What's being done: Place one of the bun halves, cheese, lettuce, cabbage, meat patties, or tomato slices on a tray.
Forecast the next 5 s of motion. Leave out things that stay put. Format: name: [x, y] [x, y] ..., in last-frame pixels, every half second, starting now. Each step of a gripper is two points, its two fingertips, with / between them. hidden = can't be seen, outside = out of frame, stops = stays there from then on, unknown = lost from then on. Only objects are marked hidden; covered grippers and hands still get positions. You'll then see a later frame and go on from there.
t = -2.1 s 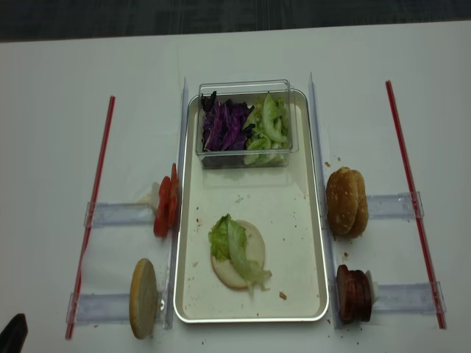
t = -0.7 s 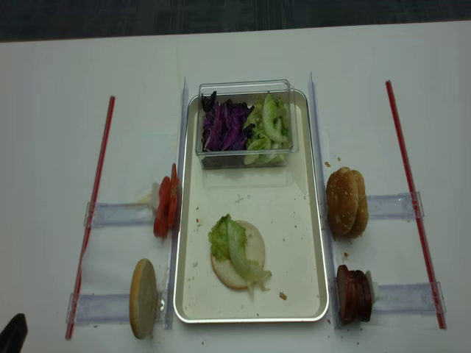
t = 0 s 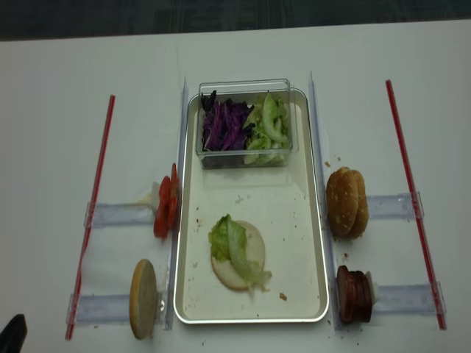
right gripper: outside outside outside outside outside outside [449, 274]/[456, 274] [441, 274]/[449, 274] [433, 275]/[441, 275] [426, 276]/[436, 276] [422, 277]/[436, 277]

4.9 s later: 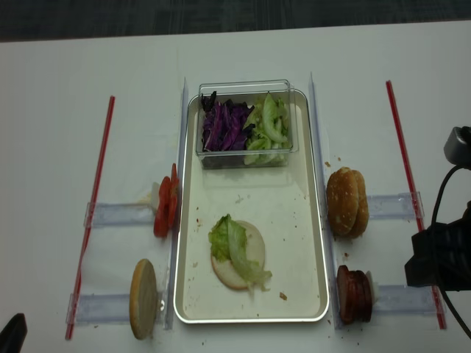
round meat patty slice: [344, 294] [344, 294] [344, 294] [344, 294] [344, 294] [344, 294] [344, 294] [345, 295] [344, 293] [340, 283] [327, 253]
right gripper: [422, 277]/[436, 277] [406, 283]/[422, 283] [382, 293]/[398, 293] [357, 303]/[374, 303] [338, 296]/[356, 295] [337, 291]/[354, 290] [339, 296]/[356, 295] [346, 298]/[352, 298] [344, 292]/[350, 294] [340, 283]/[346, 285] [327, 253]/[333, 256]

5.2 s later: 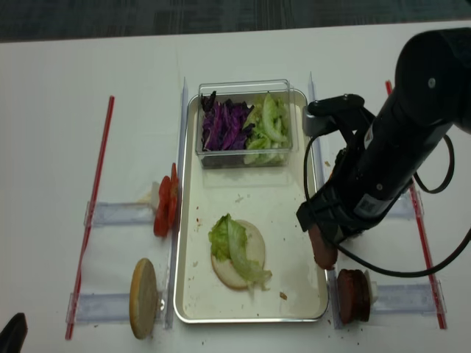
round meat patty slice: [322, 243] [311, 242] [281, 242] [257, 243] [241, 248] [231, 249] [233, 250] [233, 245] stops
right gripper: [323, 243]/[329, 246] [312, 242]/[318, 245] [284, 240]/[289, 243] [259, 241]/[264, 244] [243, 245]/[248, 249] [234, 245]/[239, 250] [236, 246]/[240, 250] [237, 242]/[242, 244] [238, 245]/[247, 243] [238, 242]/[253, 238] [237, 238]/[260, 230]

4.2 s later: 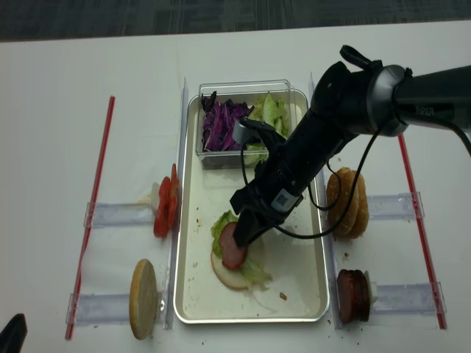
right gripper: [238, 246]/[249, 243] [237, 241]/[256, 235] [236, 236]/[263, 228] [238, 229]/[269, 219] [250, 215]/[281, 203] [265, 191]/[297, 179] [291, 159]/[324, 150] [337, 137]/[373, 133] [377, 123]/[414, 122] [394, 119]/[432, 120] [399, 129]/[439, 130]

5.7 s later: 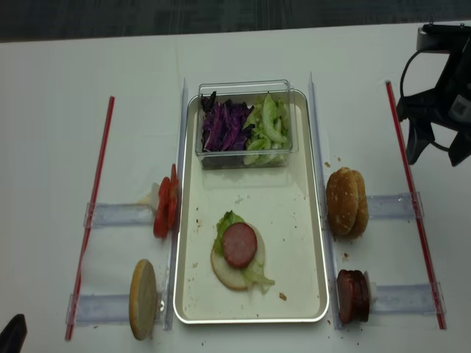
right gripper: [411, 165]/[453, 165] [421, 205]/[464, 208] [432, 210]/[467, 213] [443, 215]/[469, 218] [454, 219]/[470, 222] [458, 219]/[470, 222] outside outside outside outside outside

